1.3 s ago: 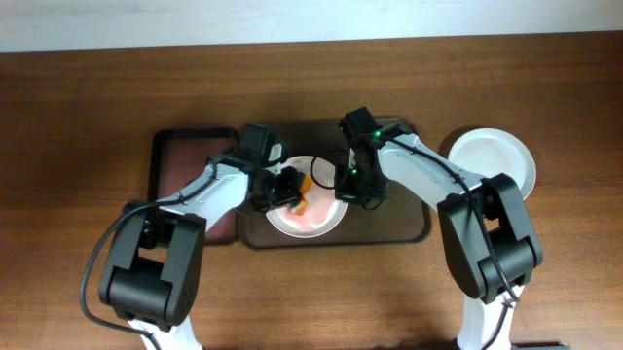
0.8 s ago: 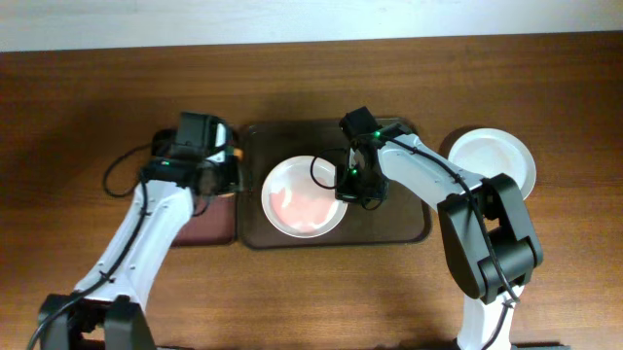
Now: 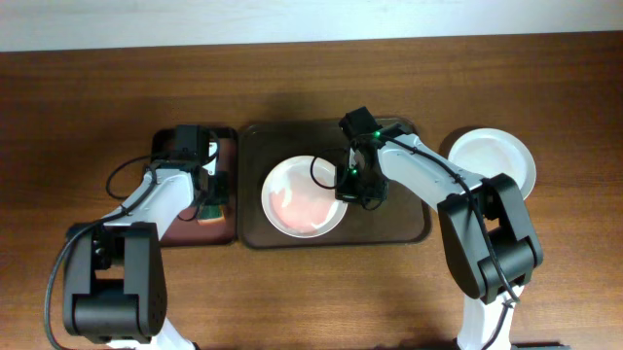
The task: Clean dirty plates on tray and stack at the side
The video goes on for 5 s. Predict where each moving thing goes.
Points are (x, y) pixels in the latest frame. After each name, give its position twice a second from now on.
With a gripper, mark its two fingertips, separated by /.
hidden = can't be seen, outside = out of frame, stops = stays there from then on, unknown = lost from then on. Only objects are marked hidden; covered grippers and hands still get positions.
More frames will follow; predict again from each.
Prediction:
white plate with pink smear: (305, 196) (305, 197) (306, 197) (308, 197) (323, 188) (327, 165) (337, 152) (382, 136) (489, 155) (492, 167) (492, 167)
green and orange sponge: (211, 202) (208, 196) (202, 196) (202, 190) (202, 184) stops
robot's left gripper: (203, 194)/(221, 193) (195, 203)/(223, 202) (182, 187)/(222, 186) (193, 177)/(216, 176) (189, 199)/(234, 197) (190, 199)/(235, 197) (190, 199)/(235, 197) (190, 199)/(235, 196) (190, 199)/(235, 196) (189, 183)/(235, 178) (161, 198)/(213, 188)
robot's right gripper: (345, 201)/(346, 202) (346, 202)/(346, 202) (346, 203)/(347, 203) (347, 204)/(347, 204) (370, 185)/(370, 185) (360, 161)/(360, 161) (367, 147)/(367, 147) (400, 137)/(400, 137) (532, 177)/(532, 177) (429, 172)/(469, 190) (424, 187)/(476, 188)

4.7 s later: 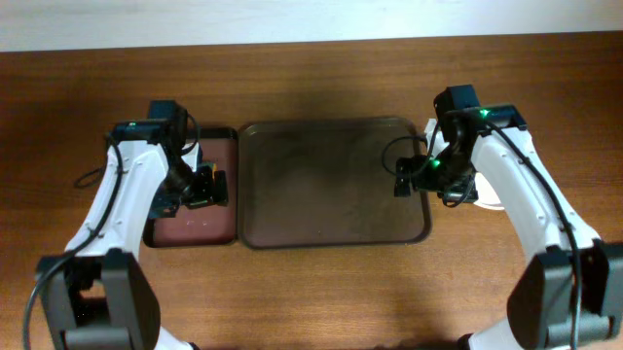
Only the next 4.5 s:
robot's left gripper: (180, 214)/(227, 204) (148, 223)/(204, 215) (145, 226)/(202, 218) (145, 227)/(202, 219) (145, 227)/(202, 219) (145, 227)/(202, 219) (147, 232)/(199, 224) (158, 222)/(211, 221) stops
robot's right gripper: (398, 194)/(443, 199) (450, 234)/(507, 234) (456, 231)/(513, 230) (445, 204)/(499, 198) (427, 216)/(478, 209) stops

